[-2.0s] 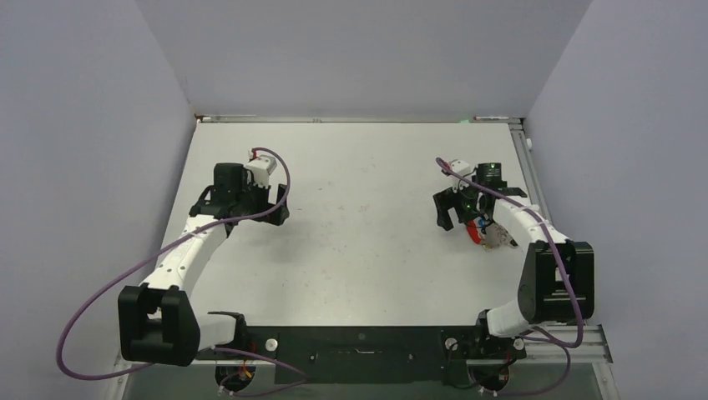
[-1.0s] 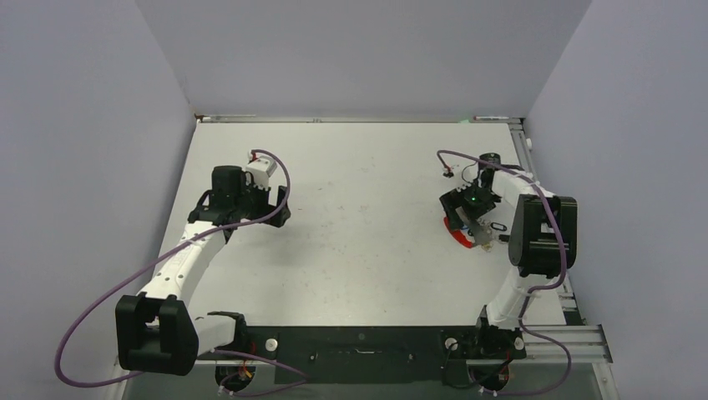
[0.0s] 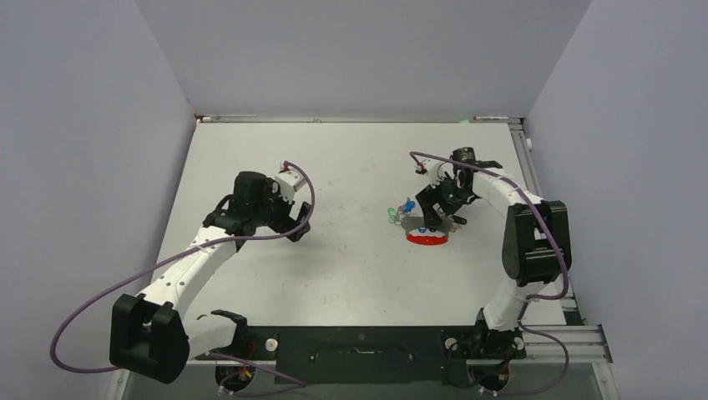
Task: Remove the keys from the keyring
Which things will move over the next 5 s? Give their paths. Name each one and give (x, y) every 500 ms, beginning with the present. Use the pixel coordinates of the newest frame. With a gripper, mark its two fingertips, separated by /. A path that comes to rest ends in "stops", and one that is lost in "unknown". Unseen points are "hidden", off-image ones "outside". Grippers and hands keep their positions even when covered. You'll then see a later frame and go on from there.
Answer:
red-handled metal keyring with tagged keys: (427, 227) (427, 227) (419, 228) (397, 231) (380, 227) (366, 222) (357, 221) (340, 207) (325, 207) (322, 209) (342, 191)
robot's left gripper: (285, 210)/(309, 227) (292, 212)/(314, 232) (296, 211)/(316, 232) (302, 205)/(323, 225) (332, 208)/(348, 215) (344, 213)/(350, 209) (345, 211)/(345, 210) (321, 197)/(322, 196) (310, 200)/(310, 198) (308, 200)/(308, 198) (299, 206)/(299, 177)
robot's right gripper: (426, 226)/(443, 210) (423, 225)/(434, 208) (423, 221)/(425, 219) (404, 228)/(406, 227) (392, 216)/(393, 215) (376, 214)/(377, 213) (365, 215)/(371, 205) (336, 222)/(345, 189) (319, 238)/(322, 202) (320, 218)/(321, 206) (338, 204)/(339, 200)

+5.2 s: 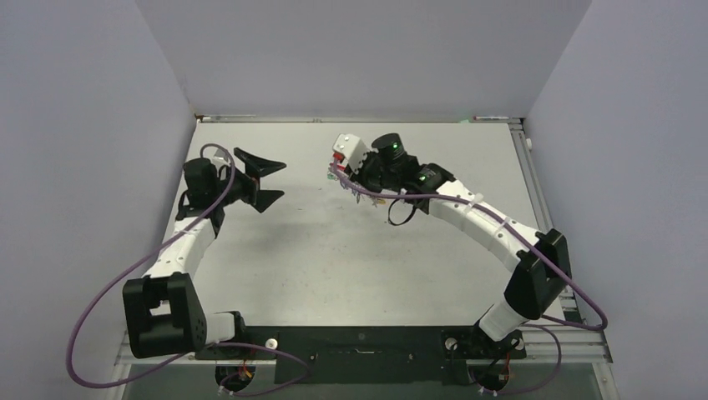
red-handled metal keyring with tagged keys: (356, 179) (359, 187) (360, 211) (356, 224) (352, 230) (350, 234) (352, 231) stops
robot's left gripper: (282, 191)/(285, 164) (270, 175)/(283, 164) (313, 190)/(321, 213) (325, 207)/(327, 222) (335, 223)/(335, 225) (334, 225)/(334, 226) (324, 204)/(325, 220) (314, 209)/(317, 226) (325, 213)/(325, 227) (330, 222)/(329, 231) (328, 230)/(327, 237)
robot's right gripper: (355, 180)/(357, 177) (367, 180)/(369, 176) (367, 204)/(367, 201) (364, 217)/(363, 213) (362, 226)/(361, 212) (348, 246)/(344, 224) (344, 232)/(344, 229) stops

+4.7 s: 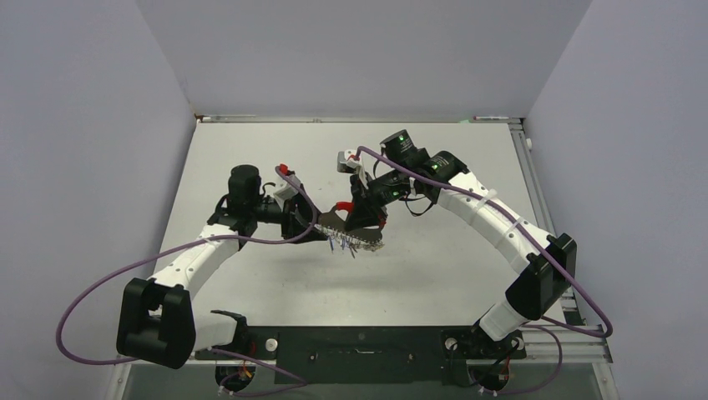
robot's left gripper: (330, 223)/(329, 235) (326, 234)/(325, 240) (325, 222)/(323, 236) (326, 223)/(323, 238) (326, 229)/(321, 244) (328, 235)/(325, 246) (325, 245)/(324, 247) (314, 232)/(314, 233) (311, 233)/(310, 233) (313, 236)/(314, 237) (302, 235)/(302, 236)

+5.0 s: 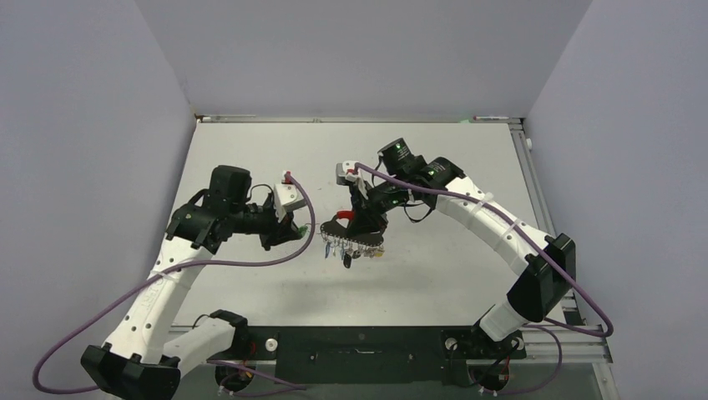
red-handled metal keyring with tagged keys: (354, 234) (347, 242) (305, 259) (315, 264) (295, 254) (314, 258) (319, 253) (322, 259) (317, 259) stops
robot's left gripper: (301, 234)/(302, 236) (299, 230)/(299, 232) (298, 225)/(298, 227) (298, 225)/(298, 227) (306, 225)/(307, 227) (310, 223)/(310, 225) (311, 223)/(311, 225) (313, 232)/(313, 234) stops
robot's right gripper: (347, 235)/(347, 232) (345, 242)/(345, 238) (345, 253)/(343, 239) (337, 244)/(334, 225) (323, 239)/(320, 222) (319, 239)/(317, 226) (318, 235)/(317, 229) (325, 248)/(323, 238) (323, 245)/(322, 236) (321, 244)/(321, 239) (322, 245)/(322, 242)

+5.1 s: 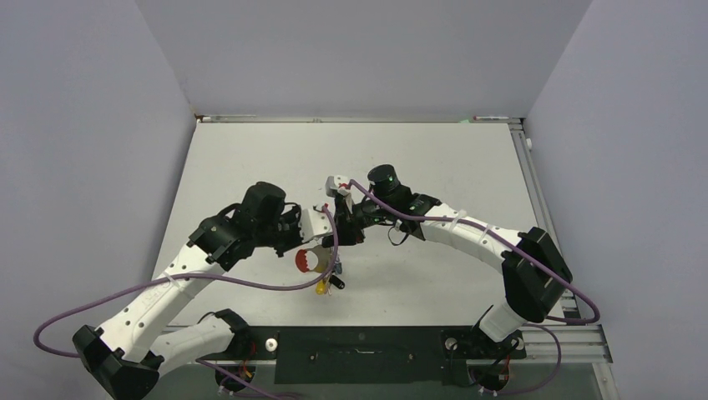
robot's left gripper: (305, 235)/(306, 237) (302, 237)/(302, 239) (303, 242)/(304, 244) (303, 242)/(303, 244) (309, 238)/(310, 240) (307, 236)/(307, 238) (303, 229)/(303, 231) (305, 218)/(304, 220) (309, 215)/(309, 217) (312, 213)/(312, 215) (313, 237)/(312, 239)
robot's right gripper: (323, 244)/(323, 242) (324, 243)/(324, 240) (324, 242)/(324, 239) (324, 236)/(324, 234) (320, 242)/(320, 240) (324, 245)/(325, 231) (336, 236)/(337, 218) (340, 234)/(342, 216) (330, 258)/(330, 247) (329, 241)/(328, 229) (337, 220)/(340, 203)

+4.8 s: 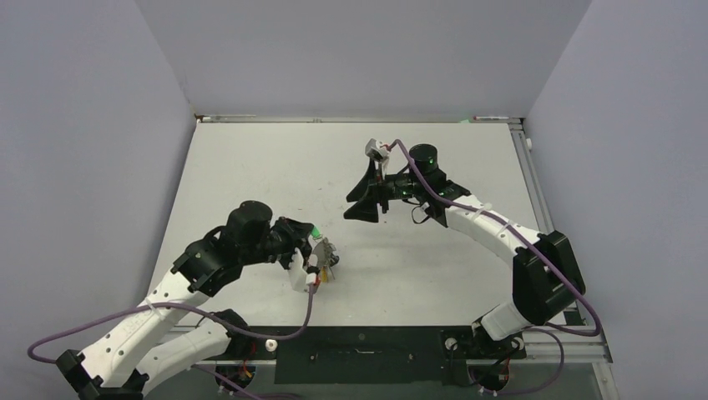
red-handled metal keyring with tagged keys: (322, 263) (321, 282) (319, 292) (317, 290) (321, 284) (326, 282) (324, 286) (322, 286) (323, 281) (327, 268) (333, 254)
robot's left gripper: (313, 226)/(312, 228) (311, 257)/(310, 258) (312, 258)/(311, 259) (313, 253)/(312, 254) (315, 251)/(314, 252) (313, 252)/(312, 253) (312, 252)/(311, 253) (314, 251)/(313, 252) (313, 249)/(312, 250) (313, 241)/(312, 242) (316, 237)/(315, 238)
robot's right gripper: (343, 216)/(345, 200) (320, 257)/(319, 240) (316, 281)/(313, 264) (329, 285)/(324, 261) (314, 291)/(305, 262) (316, 292)/(309, 271) (325, 298)/(314, 273) (323, 302)/(310, 277) (318, 287)/(315, 276) (327, 248)/(328, 244) (326, 250)/(328, 243)

